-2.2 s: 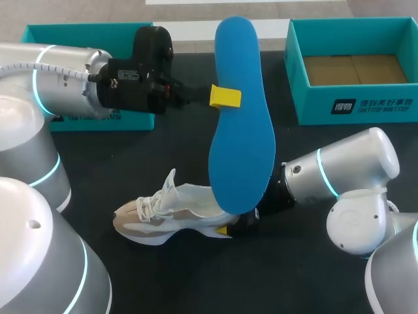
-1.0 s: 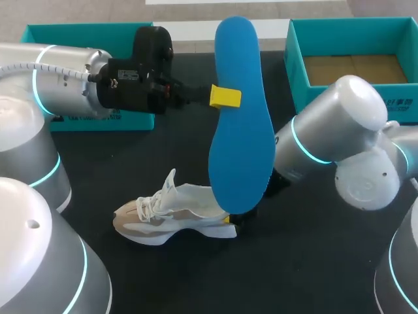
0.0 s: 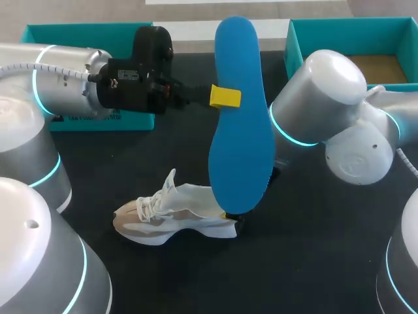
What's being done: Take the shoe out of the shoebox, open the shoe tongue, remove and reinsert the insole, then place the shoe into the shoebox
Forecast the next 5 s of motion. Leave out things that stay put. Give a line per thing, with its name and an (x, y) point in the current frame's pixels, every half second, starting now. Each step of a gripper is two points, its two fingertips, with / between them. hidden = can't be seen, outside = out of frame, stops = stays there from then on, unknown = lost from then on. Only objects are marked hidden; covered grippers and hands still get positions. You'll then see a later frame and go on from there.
white and beige sneaker: (180, 214) (180, 214) (180, 214) (180, 214) (180, 214) (182, 210) (186, 202) (194, 193) (202, 187) (216, 188) (219, 190)
robot's right gripper: (225, 220)/(227, 188) (221, 215)/(223, 183) (216, 200)/(217, 168) (202, 205)/(202, 175) (194, 208)/(194, 186) (197, 205)/(197, 203) (204, 199)/(204, 198) (212, 198)/(213, 198) (218, 190)/(219, 190) (232, 201)/(233, 202) (234, 202)/(235, 202)

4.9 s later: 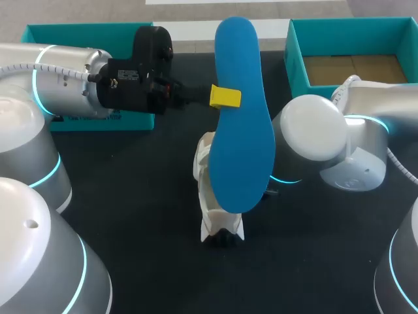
white and beige sneaker: (219, 188) (218, 198) stops
robot's left gripper: (241, 102)/(240, 101) (241, 102)/(240, 101) (241, 102)/(240, 101) (241, 102)/(240, 101) (241, 102)/(240, 101) (241, 102)/(240, 101) (241, 102)/(240, 101) (241, 102)/(240, 101) (241, 102)/(240, 101) (241, 102)/(240, 101) (241, 116)/(241, 116)
robot's right gripper: (234, 201)/(235, 201) (232, 210)/(233, 210) (221, 206)/(235, 209) (205, 192)/(237, 199) (210, 184)/(241, 193) (217, 158)/(241, 175) (235, 140)/(250, 163) (243, 124)/(249, 149) (244, 118)/(247, 142) stops

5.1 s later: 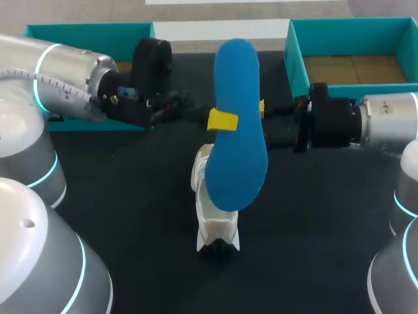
blue and black insole: (236, 128) (217, 130) (202, 127) (198, 136) (196, 143) (197, 146) (204, 150) (216, 151) (227, 151) (225, 154) (223, 153)
robot's left gripper: (239, 122)/(238, 122) (219, 136)/(218, 138) (203, 134)/(203, 136) (201, 146)/(201, 148) (193, 147)/(193, 149) (194, 152)/(194, 154) (199, 162)/(199, 164) (215, 160)/(215, 162) (227, 159)/(227, 160) (223, 160)/(223, 162) (216, 153)/(214, 169)
robot's right gripper: (244, 118)/(247, 142) (244, 117)/(247, 142) (243, 117)/(247, 142) (244, 117)/(247, 142) (243, 118)/(247, 142) (244, 116)/(246, 143) (239, 118)/(241, 146) (227, 117)/(229, 143) (227, 126)/(228, 140) (227, 135)/(227, 137) (227, 133)/(227, 134)

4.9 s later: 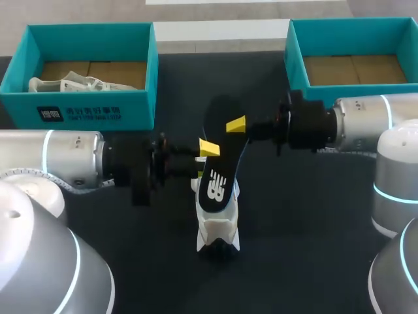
blue and black insole: (222, 152) (226, 156) (224, 162) (221, 165) (220, 164) (218, 162) (219, 161) (220, 160) (222, 160) (224, 160) (226, 161)
robot's left gripper: (219, 156)/(217, 168) (199, 139)/(192, 172) (201, 121)/(184, 158) (224, 116)/(192, 146) (229, 112)/(188, 130) (228, 115)/(182, 124) (230, 115)/(183, 120) stops
robot's right gripper: (226, 133)/(226, 134) (229, 137)/(229, 138) (227, 143)/(227, 144) (222, 145)/(222, 146) (222, 145)/(222, 146) (219, 142)/(220, 144) (217, 143)/(218, 144) (219, 139)/(220, 141) (223, 140)/(224, 141) stops

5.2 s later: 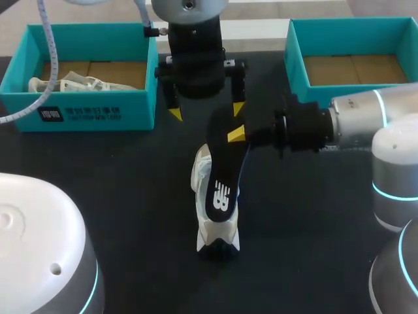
blue and black insole: (227, 162) (228, 160) (231, 157) (232, 158) (231, 159) (227, 159) (217, 159) (209, 159) (207, 161) stops
robot's left gripper: (231, 114)/(184, 119) (234, 104)/(188, 114) (207, 106)/(166, 123) (179, 104)/(150, 131) (165, 98)/(154, 132) (160, 109)/(159, 140) (170, 119)/(173, 144) (189, 121)/(192, 141) (204, 122)/(205, 135) (204, 125)/(205, 137) (205, 132)/(205, 137)
robot's right gripper: (227, 143)/(228, 144) (230, 140)/(230, 141) (232, 138)/(232, 139) (234, 139)/(235, 140) (235, 142)/(235, 143) (231, 139)/(231, 141) (220, 137)/(220, 139) (214, 139)/(214, 140) (210, 143)/(211, 145) (209, 139)/(209, 141) (209, 138)/(209, 140)

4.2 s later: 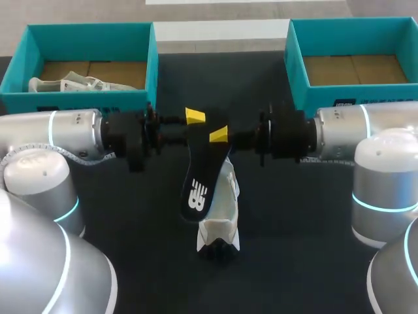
blue and black insole: (206, 162) (205, 161) (205, 160) (201, 163) (192, 174) (185, 181) stops
robot's left gripper: (204, 121)/(205, 135) (205, 128)/(205, 138) (205, 133)/(205, 136) (206, 135)/(206, 137) (199, 146)/(199, 149) (189, 156)/(189, 158) stops
robot's right gripper: (209, 143)/(209, 144) (208, 138)/(208, 140) (209, 138)/(209, 140) (209, 140)/(210, 142) (226, 130)/(231, 148) (231, 138)/(242, 145) (230, 137)/(243, 143) (230, 145)/(239, 132) (240, 151)/(246, 127) (253, 157)/(259, 124) (254, 158)/(259, 125)

